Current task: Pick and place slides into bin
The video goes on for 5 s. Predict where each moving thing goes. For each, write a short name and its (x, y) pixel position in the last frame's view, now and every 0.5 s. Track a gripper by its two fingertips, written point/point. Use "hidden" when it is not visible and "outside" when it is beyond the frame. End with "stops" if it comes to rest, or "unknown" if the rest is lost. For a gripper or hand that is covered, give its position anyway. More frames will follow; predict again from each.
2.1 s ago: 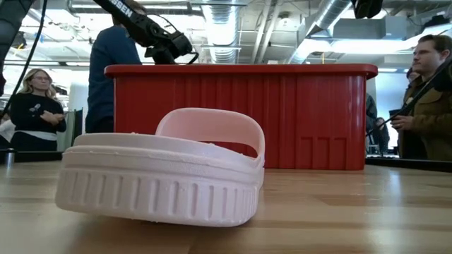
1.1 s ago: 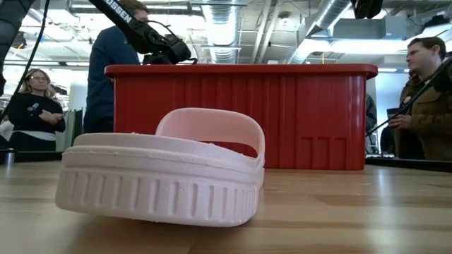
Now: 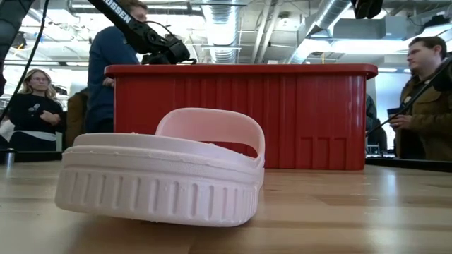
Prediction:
robot's left gripper: (184, 112)/(184, 113) (183, 113)/(183, 115) (185, 112)/(184, 113) (183, 113)/(183, 114) (184, 108)/(183, 109) (185, 107)/(184, 108) (190, 110)/(189, 111) (187, 109)/(187, 110) (186, 110)/(186, 111) (192, 100)/(192, 101) (191, 91)/(190, 92)

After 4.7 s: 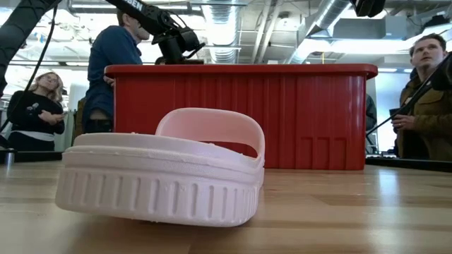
robot's left gripper: (191, 99)/(191, 100) (192, 77)/(191, 78) (177, 28)/(176, 28) outside outside outside outside outside outside outside outside
robot's right gripper: outside outside outside outside outside outside outside outside outside (232, 19)/(240, 45) (205, 66)/(217, 73)

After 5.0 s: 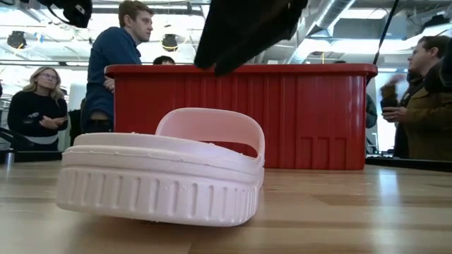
pink slide sandal: (165, 171) (165, 171) (165, 171) (165, 171) (168, 170) (174, 166) (181, 152) (188, 100) (197, 56) (213, 30) (224, 11)
robot's right gripper: (205, 66)/(217, 73) (202, 89)/(214, 89) (206, 120)/(216, 114) (202, 121)/(212, 113) (203, 133)/(211, 124) (206, 128)/(207, 127) (207, 128)/(207, 127) (207, 106)/(208, 106) (207, 74)/(207, 74) (217, 24)/(217, 24) outside

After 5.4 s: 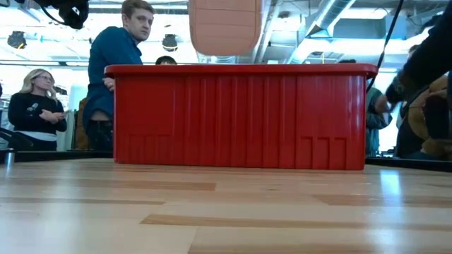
pink slide sandal: (225, 6) (224, 6) (224, 18) (224, 30) (225, 42) (225, 56) (224, 78) hidden hidden hidden hidden
robot's left gripper: outside outside outside outside outside (104, 1)/(103, 1) (106, 5)/(106, 5) stops
robot's right gripper: outside outside (224, 10)/(224, 10) (226, 19)/(226, 19) (226, 31)/(226, 31) (223, 44)/(223, 44) (220, 63)/(220, 63) (217, 87)/(217, 87) (223, 90)/(223, 90) (222, 99)/(222, 99) (220, 109)/(220, 109)

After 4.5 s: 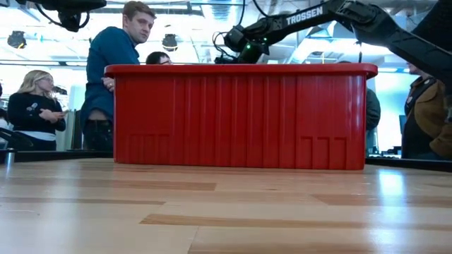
robot's right gripper: (222, 99)/(222, 99) (220, 109)/(220, 109) (219, 111)/(219, 111) (217, 111)/(218, 110) (214, 111)/(215, 110) (213, 111)/(215, 110) (212, 111)/(214, 110) (210, 112)/(212, 110) (209, 111)/(211, 110) (208, 100)/(211, 98) (209, 68)/(211, 68)

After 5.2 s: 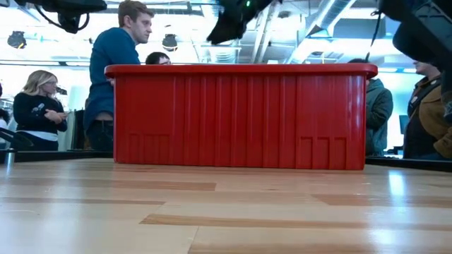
robot's left gripper: (106, 6)/(106, 6) outside outside outside outside outside outside outside outside outside outside
robot's right gripper: (208, 40)/(210, 44) outside/(224, 2) outside outside outside outside outside outside outside outside/(348, 7) (362, 12)/(357, 20)

